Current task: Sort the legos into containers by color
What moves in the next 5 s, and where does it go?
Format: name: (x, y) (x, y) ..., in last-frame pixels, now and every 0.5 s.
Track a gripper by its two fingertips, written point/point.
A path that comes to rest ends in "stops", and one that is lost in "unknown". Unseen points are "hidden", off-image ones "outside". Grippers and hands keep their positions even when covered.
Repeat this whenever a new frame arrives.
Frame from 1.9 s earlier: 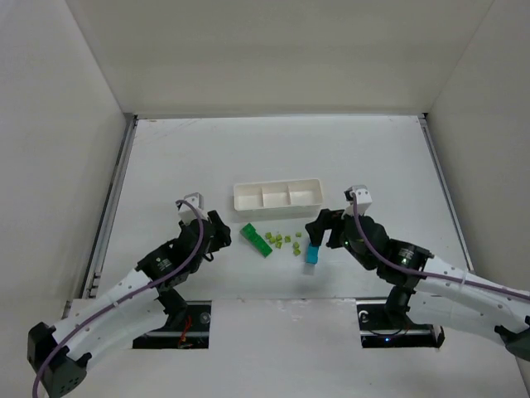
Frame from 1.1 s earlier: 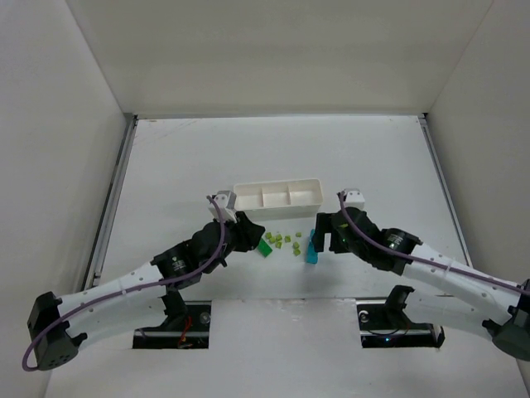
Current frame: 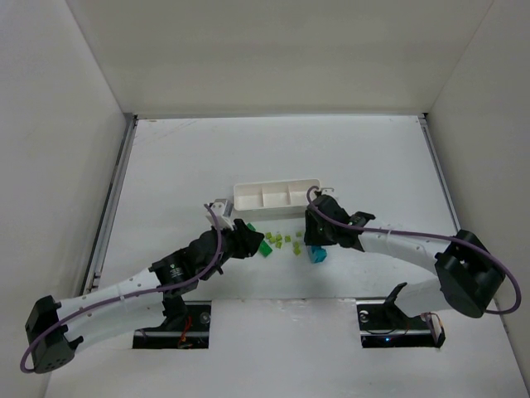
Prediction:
teal rectangular lego brick: (318, 255) (317, 257) (315, 247) (311, 211) (307, 194) (303, 192) (302, 192) (301, 191) (301, 189) (293, 185) (282, 180)
small teal lego brick: (316, 248) (316, 250) hidden (314, 189) (312, 185) (309, 184) (308, 184) (307, 183) (306, 182) (309, 183) (312, 185)
robot's left gripper: (252, 233)/(262, 234) (250, 231)/(260, 231) (244, 229)/(256, 229) (252, 214)/(264, 212) (278, 199)/(286, 194) (288, 198)/(295, 192) (294, 192)/(300, 187) (294, 190)/(299, 186) (295, 187)/(299, 183) (296, 185)/(299, 181) (288, 191)/(291, 187)
robot's right gripper: (306, 239)/(318, 239) (305, 243)/(321, 242) (309, 243)/(319, 243) (305, 184)/(311, 187) (309, 170)/(310, 175) (304, 170)/(305, 175) (304, 170)/(304, 176) (303, 170)/(302, 176) (302, 168)/(301, 174) (304, 164)/(302, 169) (312, 161)/(310, 167)

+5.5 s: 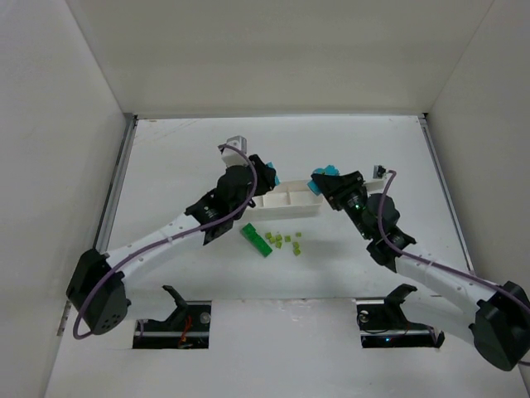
teal rectangular lego brick: (272, 174) hidden hidden hidden hidden hidden (255, 197) stops
small teal lego brick: (316, 187) (323, 204) (323, 207) (323, 207) (323, 207) (323, 208) (322, 210) (314, 202) (305, 193) (301, 189) (299, 189)
rounded teal printed lego: (323, 179) (330, 196) (330, 200) (330, 200) (330, 200) (330, 201) (328, 202) (320, 194) (312, 185) (308, 181) (306, 180)
small teal lego brick: (331, 172) (339, 189) (338, 192) (338, 192) (338, 192) (338, 193) (336, 194) (328, 186) (320, 179) (317, 175) (314, 174)
robot's left gripper: (263, 172)/(273, 170) (244, 185)/(255, 185) (246, 183)/(256, 183) (264, 186)/(274, 188) (250, 187)/(261, 188) (245, 186)/(255, 188) (241, 186)/(255, 187) (268, 195)/(279, 192) (288, 196)/(292, 188) (291, 192)/(293, 183) (291, 192)/(294, 184)
robot's right gripper: (313, 175)/(316, 179) (321, 193)/(326, 196) (321, 196)/(326, 200) (321, 196)/(326, 199) (321, 196)/(326, 199) (321, 198)/(326, 201) (320, 199)/(325, 202) (312, 192)/(317, 195) (303, 181)/(305, 187) (301, 173)/(302, 179) (297, 174)/(298, 180)

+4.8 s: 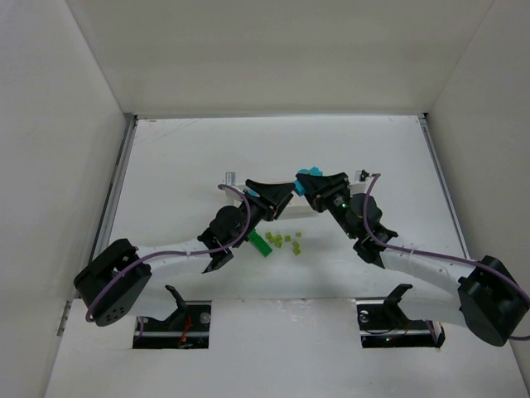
small teal lego brick: (300, 188) (298, 189) (294, 191) (290, 194) (286, 197) (282, 199) (282, 200) (280, 201) (277, 202) hidden hidden
rounded teal printed lego: (307, 180) (305, 181) (301, 184) (297, 187) (293, 190) (290, 192) (290, 192) (299, 187) (311, 183) (313, 190) (312, 192)
small teal lego brick: (316, 173) (312, 174) hidden hidden hidden (299, 184) (299, 185) (308, 179) (320, 176) (322, 182) (321, 185)
robot's left gripper: (291, 193)/(294, 184) (293, 191)/(295, 184) (293, 189)/(294, 184) (288, 188)/(289, 184) (281, 195)/(282, 190) (281, 198)/(282, 193) (281, 199)/(281, 194) (281, 201)/(281, 196) (263, 187)/(268, 183) (243, 198)/(253, 198) (236, 195)/(246, 195)
robot's right gripper: (298, 174)/(299, 180) (295, 175)/(295, 181) (292, 175)/(292, 183) (293, 172)/(293, 186) (293, 179)/(297, 190) (293, 184)/(295, 190) (291, 186)/(294, 192) (297, 184)/(299, 188) (312, 179)/(315, 184) (315, 184)/(319, 188) (312, 187)/(316, 191)

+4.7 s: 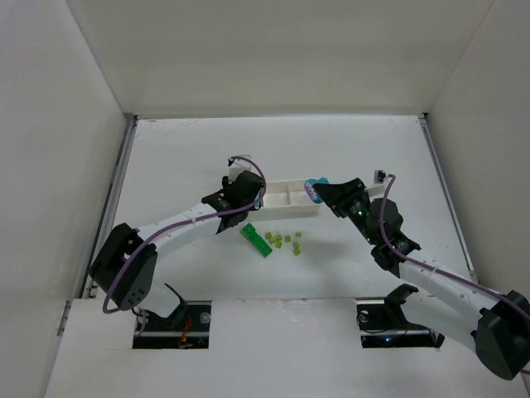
rounded teal printed lego: (314, 191) (311, 193) (310, 194) (303, 192) (297, 189) (291, 187) (289, 188) (283, 191) (281, 194) stops
small teal lego brick: (323, 183) (320, 186) (318, 187) (311, 184) (304, 182) (298, 180) (297, 181) (292, 186) (291, 190) stops
robot's left gripper: (236, 198)/(246, 198) (236, 194)/(248, 194) (239, 193)/(253, 191) (271, 199)/(278, 190) (282, 187)/(285, 180) (283, 187)/(285, 181) (283, 187)/(285, 182) (276, 184)/(277, 179) (276, 193)/(278, 188) stops
robot's right gripper: (315, 184)/(319, 188) (312, 187)/(316, 191) (311, 188)/(315, 192) (299, 180)/(300, 185) (292, 181)/(293, 187) (292, 180)/(292, 186) (289, 182)/(290, 188) (294, 178)/(296, 188) (293, 182)/(298, 190) stops

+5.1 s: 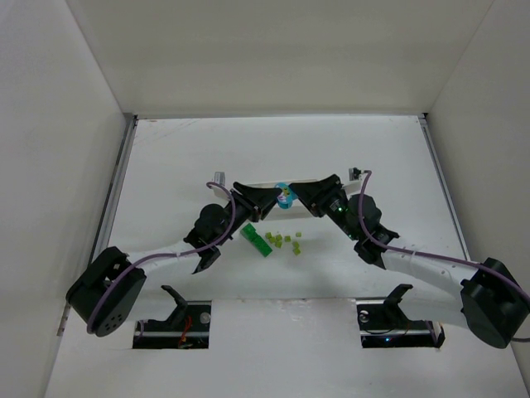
rounded teal printed lego: (283, 196) (283, 195) (277, 195) (259, 191) (252, 190) hidden hidden hidden (246, 195) stops
small teal lego brick: (292, 192) (292, 192) (305, 184) (310, 181) (306, 194) (304, 200) (299, 198) (282, 194) (256, 192) (253, 195) (253, 195)
robot's left gripper: (279, 194)/(280, 189) (279, 193)/(280, 188) (279, 197)/(279, 192) (257, 193)/(258, 188) (246, 181)/(255, 178) (235, 188)/(245, 187) (235, 188)/(248, 188) (229, 184)/(243, 182) (205, 201)/(218, 196) (201, 210)/(214, 205) (203, 211)/(216, 206)
robot's right gripper: (291, 184)/(294, 191) (290, 186)/(293, 190) (295, 187)/(297, 191) (310, 175)/(311, 179) (303, 192)/(308, 195) (303, 198)/(309, 200) (298, 197)/(304, 199) (279, 190)/(286, 192) (250, 184)/(258, 185) (248, 188)/(260, 190) (255, 188)/(268, 190)

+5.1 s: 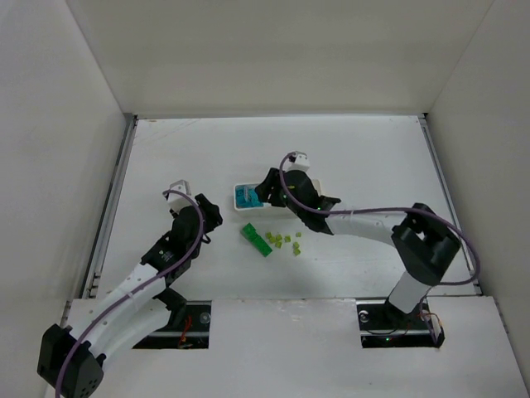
long green lego piece: (258, 242) (258, 242) (258, 242) (258, 242) (257, 242) (261, 228) (271, 219) (275, 215) (275, 214) (280, 213) (296, 210)
small green lego brick: (248, 231) hidden hidden hidden hidden (251, 215) (261, 203) (263, 199) (264, 198) (266, 196) (269, 186)
robot's left gripper: (203, 211)/(216, 206) (203, 208)/(216, 202) (198, 209)/(210, 202) (195, 208)/(206, 201) (195, 208)/(206, 201) (201, 209)/(212, 201) (235, 190)/(239, 183) (256, 198)/(260, 192) (261, 198)/(265, 192) (263, 197)/(266, 193) (268, 183)/(274, 179)
robot's right gripper: (256, 188)/(270, 191) (238, 247)/(257, 235) (238, 237)/(257, 225) (241, 233)/(256, 225) (244, 230)/(252, 226) (252, 210)/(260, 208) (263, 201)/(266, 204) (268, 195)/(269, 199) (268, 194)/(268, 198) (274, 193)/(273, 197) (294, 188)/(294, 191)

